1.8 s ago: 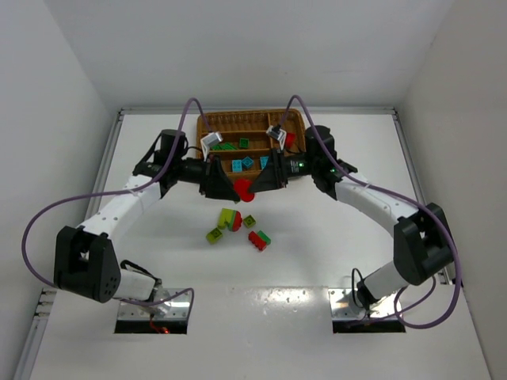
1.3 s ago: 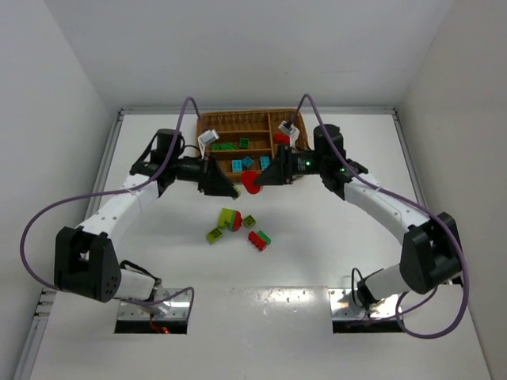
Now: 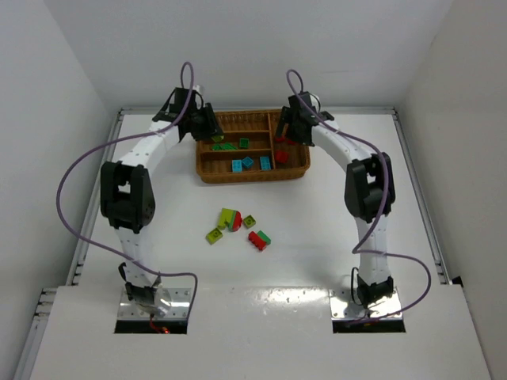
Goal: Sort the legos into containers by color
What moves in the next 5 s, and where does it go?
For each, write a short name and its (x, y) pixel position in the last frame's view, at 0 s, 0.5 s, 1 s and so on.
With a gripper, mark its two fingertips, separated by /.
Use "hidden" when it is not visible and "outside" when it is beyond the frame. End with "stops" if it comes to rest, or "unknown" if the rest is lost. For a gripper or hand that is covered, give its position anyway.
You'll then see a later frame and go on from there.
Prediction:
small lime lego: (217, 138) (229, 119) (234, 125) stops
lime square lego: (249, 221) (249, 221) (249, 221) (249, 221) (249, 221) (252, 219) (256, 217) hidden hidden hidden (252, 123)
robot's left gripper: (214, 136)/(222, 133) (224, 119)/(231, 116) (226, 124)/(240, 119) (204, 131)/(224, 126) (164, 161)/(185, 152) (160, 164)/(181, 156) (156, 169)/(178, 160) (153, 178)/(178, 168) (154, 181)/(179, 172) (156, 183)/(181, 174) (179, 208)/(203, 206)
robot's right gripper: (281, 136)/(303, 142) (299, 156)/(323, 162) (300, 162)/(324, 167) (255, 210)/(278, 201) (247, 229)/(265, 218) (248, 217)/(256, 213) (250, 179)/(258, 177) (252, 125)/(259, 125) (242, 112)/(249, 113) (244, 116)/(262, 118) (242, 113)/(263, 114)

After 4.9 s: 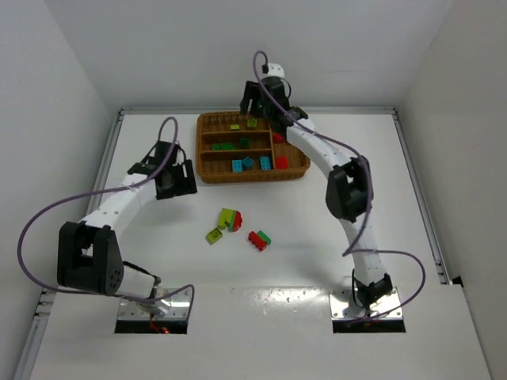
lime rectangular lego: (214, 235) (214, 235) (214, 235) (216, 237) hidden hidden (246, 125) stops
robot's left gripper: (173, 195)/(194, 192) (198, 222)/(223, 227) (205, 234)/(227, 239) (214, 236)/(223, 238) (222, 141)/(231, 140) (226, 118)/(234, 116) (227, 124)/(245, 119) (221, 124)/(240, 118) (177, 167)/(198, 158) (157, 180)/(178, 169) (169, 187)/(187, 175)
robot's right gripper: (242, 105)/(261, 106) (275, 191)/(298, 192) (283, 186)/(306, 187) (284, 186)/(307, 187) (286, 183)/(310, 184) (288, 185)/(311, 185) (279, 187)/(304, 187) (259, 217)/(282, 209) (237, 231)/(258, 216) (225, 221)/(244, 207) (225, 228)/(243, 213)

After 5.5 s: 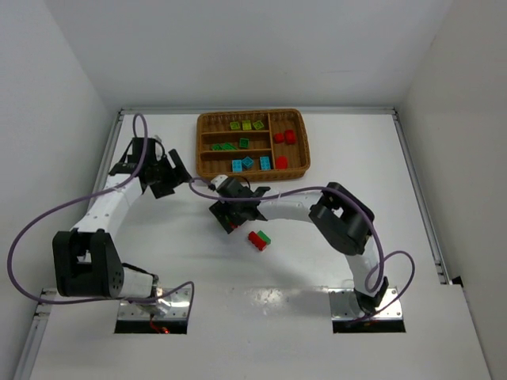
long lime lego: hidden (231, 203) (233, 205) (234, 207) (233, 206) (228, 184) (218, 144) (217, 147) (220, 150) (225, 154) (223, 155)
flat lime lego: hidden hidden hidden hidden hidden hidden (223, 145) (222, 148) (225, 153) (231, 157) (229, 158)
red curved lego with green plate: (233, 220) (242, 214) (247, 213) (249, 214) (249, 214) (259, 209) (278, 202) (284, 209) stops
robot's left gripper: (174, 191)/(192, 180) (189, 194)/(207, 184) (217, 200)/(230, 191) (234, 211)/(246, 203) (242, 207)/(246, 203) (232, 193)/(235, 189) (217, 146)/(220, 142) (214, 149)/(218, 145) (220, 154)/(223, 151) (226, 157)/(227, 156) (225, 158)/(227, 158)
robot's right gripper: (226, 226)/(241, 213) (233, 224)/(246, 212) (238, 217)/(252, 204) (239, 218)/(253, 206) (239, 218)/(253, 206) (241, 213)/(256, 201) (271, 200)/(289, 195) (272, 209)/(296, 203) (249, 169)/(270, 163) (231, 170)/(243, 169) (231, 156)/(235, 157)

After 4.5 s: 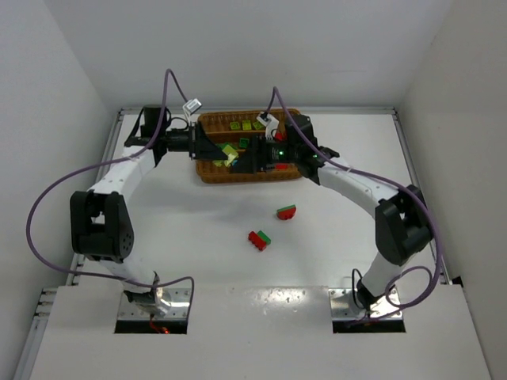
long lime lego: (225, 154) (223, 155) (223, 156) (219, 137) (219, 117) (221, 119) (221, 128) stops
flat lime lego: (231, 158) (229, 158) (230, 160) (252, 167) (279, 166) (293, 159) (279, 141) (257, 121) (259, 126) stops
robot's left gripper: (226, 157)/(227, 156) (225, 158)/(227, 158) (226, 159)/(227, 159) (220, 148)/(222, 147) (222, 108)/(227, 105) (221, 119)/(227, 115) (220, 120)/(232, 111) (195, 116)/(212, 107) (193, 150)/(211, 139) (195, 149)/(215, 141) (187, 174)/(209, 168)
robot's right gripper: (231, 169)/(242, 168) (230, 155)/(235, 157) (230, 156)/(232, 157) (249, 163)/(253, 165) (287, 156)/(295, 158) (295, 153)/(304, 155) (279, 133)/(287, 135) (255, 111)/(263, 112) (245, 111)/(262, 113) (268, 107)/(288, 111) (281, 217)/(304, 215)

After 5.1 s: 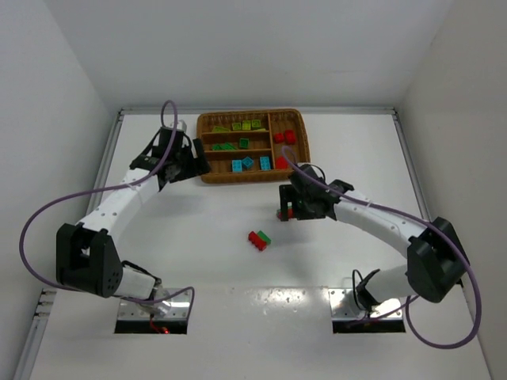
long red lego: (257, 241) (257, 241) (257, 238) (257, 236) (246, 240) (245, 241) (245, 240) (255, 219) (268, 194) hidden hidden
dark green lego: (264, 237) (264, 237) hidden hidden (252, 196) hidden hidden hidden (252, 196) stops
robot's left gripper: (187, 174)/(209, 168) (190, 175)/(211, 169) (195, 183)/(218, 177) (208, 212)/(226, 203) (212, 214)/(228, 203) (206, 216)/(224, 207) (176, 198)/(193, 185) (167, 194)/(184, 180) stops
robot's right gripper: (282, 217)/(306, 216) (258, 240)/(278, 230) (261, 243)/(273, 235) (260, 243)/(272, 233) (258, 238)/(268, 230) (250, 236)/(263, 225) (242, 244)/(253, 229) (247, 234)/(251, 229) (278, 154)/(285, 153) (277, 145)/(297, 144) (250, 200)/(273, 193)

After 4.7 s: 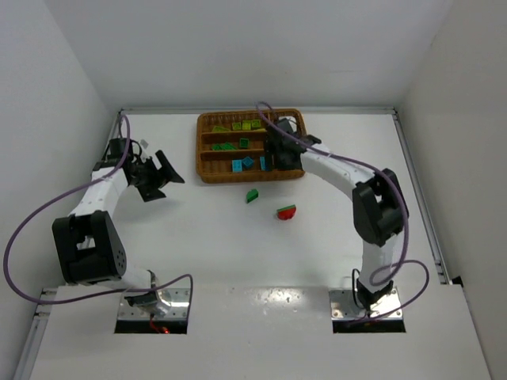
dark green lego: (252, 196) (252, 196) (252, 196) (252, 196) (252, 195) (253, 195) (252, 173) (250, 145) stops
robot's left gripper: (165, 195)/(183, 181) (164, 195)/(182, 181) (164, 194)/(182, 181) (164, 194)/(182, 181) (164, 194)/(182, 181) (164, 194)/(182, 181) (164, 194)/(182, 180) (164, 194)/(182, 181) (165, 195)/(183, 182) (181, 195)/(202, 186) (186, 193)/(207, 185)
robot's right gripper: (272, 167)/(293, 165) (244, 197)/(265, 192) (247, 196)/(258, 195) (246, 197)/(260, 196) (238, 196)/(254, 195) (245, 193)/(251, 193) (251, 142)/(257, 142) (247, 138)/(255, 139) (264, 145)/(276, 146) (284, 216)/(309, 216) (271, 213)/(294, 207)

